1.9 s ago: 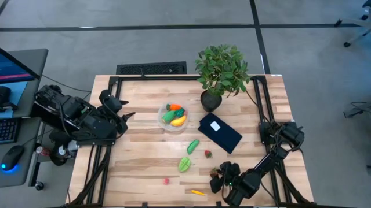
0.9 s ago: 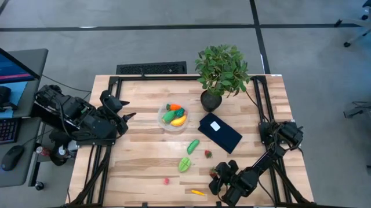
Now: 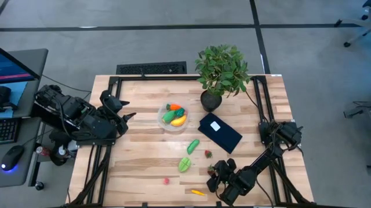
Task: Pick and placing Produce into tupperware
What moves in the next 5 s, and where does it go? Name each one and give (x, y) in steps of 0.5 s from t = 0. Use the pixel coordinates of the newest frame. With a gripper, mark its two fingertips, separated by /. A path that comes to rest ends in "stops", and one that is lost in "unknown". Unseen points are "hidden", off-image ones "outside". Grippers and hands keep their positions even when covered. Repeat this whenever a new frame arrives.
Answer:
small red strawberry: (211, 170) (211, 170) (210, 170) (210, 170) (208, 169) (206, 158) (204, 141) (194, 129) (181, 126) hidden hidden
robot's right gripper: (208, 171)/(212, 168) (208, 172)/(212, 168) (207, 171)/(211, 167) (207, 171)/(210, 167) (205, 171)/(208, 167) (202, 161)/(205, 158) (201, 140)/(205, 136) (191, 128)/(196, 126) (174, 123)/(177, 122) (168, 112)/(171, 111) (167, 112)/(170, 111)

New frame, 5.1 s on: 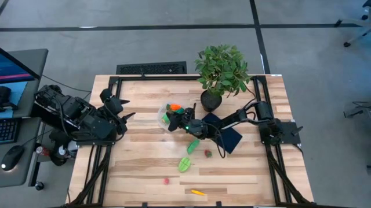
robot's left gripper: (130, 102)/(135, 112) (130, 102)/(135, 112) (130, 101)/(135, 111) (130, 100)/(136, 111) (134, 101)/(140, 111) (145, 112)/(151, 122) (155, 135)/(158, 146) (160, 156)/(162, 167) (163, 174)/(163, 185) (167, 177)/(167, 188) (166, 177)/(167, 188)
robot's right gripper: (167, 113)/(170, 111) (166, 113)/(170, 111) (167, 111)/(171, 109) (169, 129)/(172, 124) (188, 148)/(191, 142) (203, 164)/(206, 159) (213, 165)/(216, 160) (219, 172)/(221, 167) (220, 173)/(222, 168) stops

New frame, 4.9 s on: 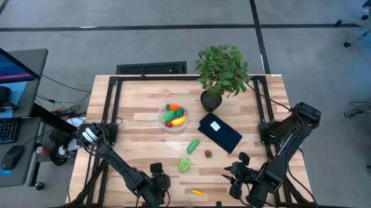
robot's left gripper: (166, 177)/(167, 188) (166, 177)/(167, 188) (166, 179)/(167, 185) (167, 178)/(168, 184) (167, 152)/(169, 157) (168, 128)/(171, 133) (170, 113)/(173, 117) (173, 106)/(176, 110) stops

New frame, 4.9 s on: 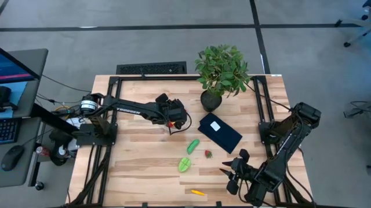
robot's left gripper: (174, 105)/(178, 110) (174, 104)/(177, 110) (184, 113)/(188, 119) (187, 107)/(189, 116) (167, 111)/(166, 120) (150, 116)/(148, 125) (147, 130)/(145, 137) stops
robot's right gripper: (220, 169)/(222, 164) (219, 167)/(221, 162) (213, 158)/(216, 154) (200, 150)/(203, 146) (191, 141)/(194, 137) (189, 140)/(193, 136) (191, 148)/(193, 145) (205, 149)/(209, 146) (206, 159)/(211, 152) (208, 157)/(214, 151) (204, 159)/(209, 152)

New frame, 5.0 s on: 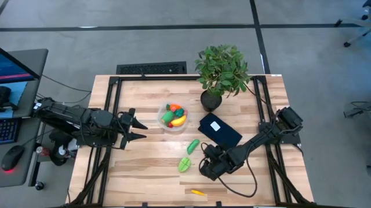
robot's right gripper: (204, 159)/(209, 152) (204, 155)/(209, 148) (206, 155)/(211, 148) (206, 154)/(211, 148) (206, 154)/(211, 147) (206, 153)/(210, 148) (207, 152)/(210, 148) (209, 154)/(212, 150) (209, 154)/(212, 150) (203, 157)/(206, 153) (199, 159)/(202, 155)

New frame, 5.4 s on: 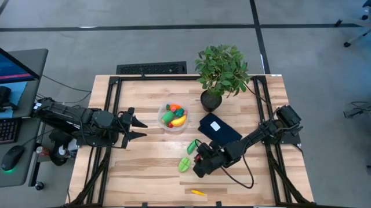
red strawberry with green top: (198, 158) (187, 151) (178, 138) (172, 123) (172, 122) stops
robot's right gripper: (194, 160)/(197, 156) (184, 154)/(187, 150) (175, 142)/(177, 137) (170, 123)/(173, 118) (171, 110)/(175, 105) (172, 108)/(176, 104) (171, 113)/(175, 109) (178, 142)/(180, 136) (193, 170)/(195, 164) (198, 193)/(200, 186) (197, 195)/(198, 190)

